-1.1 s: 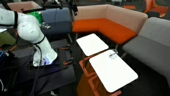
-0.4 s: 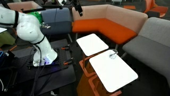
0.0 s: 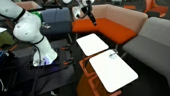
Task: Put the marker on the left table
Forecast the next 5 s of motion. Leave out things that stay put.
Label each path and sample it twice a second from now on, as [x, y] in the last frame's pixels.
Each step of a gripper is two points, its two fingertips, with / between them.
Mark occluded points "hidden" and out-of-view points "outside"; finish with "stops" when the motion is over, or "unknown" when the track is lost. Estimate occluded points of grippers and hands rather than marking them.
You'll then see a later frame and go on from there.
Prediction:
black and white marker: [113, 54] [113, 54] [113, 54] [113, 54] [113, 54] [113, 54] [113, 54] [114, 54] [114, 55] [115, 53] [109, 47]
gripper: [96, 25]/[93, 21] [108, 39]/[106, 34] [112, 45]/[110, 40] [114, 49]/[113, 46] [114, 52]/[114, 50] [114, 52]/[114, 51] [114, 53]/[114, 51] [116, 54]/[115, 52] [116, 55]/[116, 54] [117, 53]/[117, 52] [115, 45]/[115, 44]

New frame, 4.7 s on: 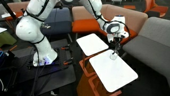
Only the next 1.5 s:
black and white marker: [115, 52] [106, 44] [96, 43] [93, 45]
gripper: [118, 51]/[118, 50] [110, 42]/[110, 42] [97, 41]/[97, 41] [94, 45]/[94, 45]

